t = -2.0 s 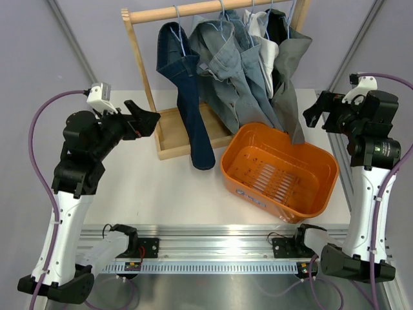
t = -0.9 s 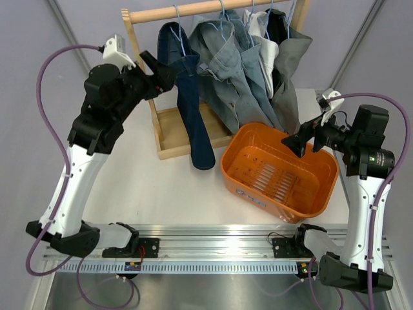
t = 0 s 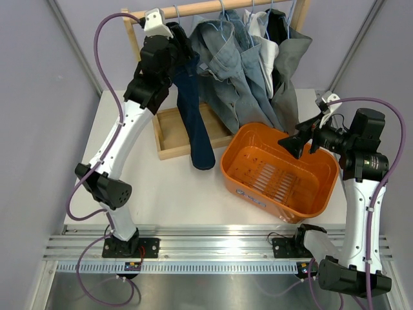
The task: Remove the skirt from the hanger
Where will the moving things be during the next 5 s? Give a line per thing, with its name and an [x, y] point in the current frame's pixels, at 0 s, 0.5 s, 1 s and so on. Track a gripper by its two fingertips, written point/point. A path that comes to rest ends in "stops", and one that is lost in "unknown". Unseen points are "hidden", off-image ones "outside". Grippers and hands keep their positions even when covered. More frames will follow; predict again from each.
dark blue denim skirt: [187, 92] [189, 92] [185, 92] [184, 93] [177, 100] [172, 121] [167, 152] [173, 162] [172, 177] [174, 169] [165, 148]
light blue wire hanger: [179, 41] [180, 41] [179, 40] [175, 36] [171, 45] [165, 73] hidden hidden hidden [171, 187] [166, 189]
robot's left gripper: [174, 46]/[189, 41] [179, 47]/[188, 45] [183, 44]/[186, 43] [179, 39]/[181, 39] [177, 54]/[179, 54] [167, 81]/[169, 81] [168, 88]/[170, 89] [186, 113]/[188, 114] [186, 155]/[187, 155] [186, 105]/[187, 106] [178, 66]/[179, 67]
robot's right gripper: [279, 141]/[295, 126] [279, 139]/[295, 125] [279, 140]/[295, 125] [278, 141]/[294, 126] [277, 143]/[293, 128] [273, 153]/[283, 138] [266, 157]/[274, 141] [249, 167]/[251, 147] [233, 163]/[231, 141] [229, 167]/[226, 147] [228, 166]/[227, 145]

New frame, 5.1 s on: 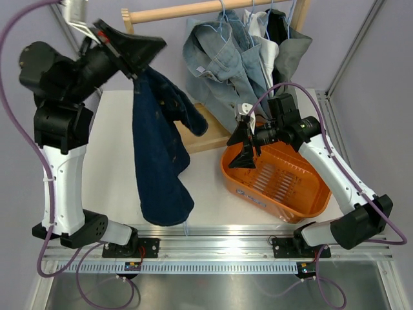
dark blue denim skirt: [163, 143] [158, 122] [170, 119] [165, 126] [175, 141] [189, 156] [184, 150] [215, 152] [262, 101] [282, 146] [272, 167]
robot's left gripper: [162, 39]/[163, 39] [151, 8]/[151, 8] [155, 7]/[155, 7] [163, 20]/[164, 20] [199, 64]/[199, 64] [207, 76]/[207, 77] [207, 81]/[207, 82] [151, 60]/[168, 66] [132, 108]/[156, 107] [130, 131]/[154, 127] [132, 156]/[154, 149]
robot's right gripper: [228, 166]/[227, 145] [231, 168]/[230, 146] [232, 170]/[231, 148] [233, 169]/[233, 148] [224, 144]/[225, 120] [190, 138]/[200, 111] [187, 123]/[187, 122] [218, 115]/[218, 114] [290, 48]/[291, 47] [292, 98]/[293, 98] [266, 160]/[277, 154]

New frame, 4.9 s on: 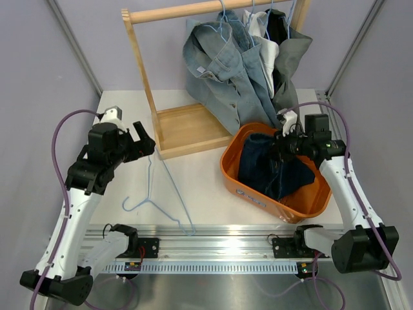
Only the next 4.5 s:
light blue wire hanger: [161, 196] [161, 196] [161, 196] [166, 191] [173, 183] [181, 182] [184, 178] [183, 184] [183, 189] [183, 192]
robot's left gripper: [131, 149]/[154, 142] [139, 170]/[158, 164] [143, 175]/[159, 170] [151, 179]/[151, 179] [157, 171]/[157, 171] [165, 172]/[165, 172] [167, 169]/[167, 169] [166, 171]/[166, 171] [156, 175]/[165, 170] [139, 156]/[159, 147]
robot's right gripper: [267, 154]/[269, 153] [281, 140]/[298, 125] [270, 150]/[279, 129] [255, 161]/[258, 140] [226, 191]/[218, 168] [180, 206]/[175, 182] [183, 206]/[182, 184] [182, 206]/[181, 182] [200, 168]/[202, 144] [233, 120]/[256, 105]

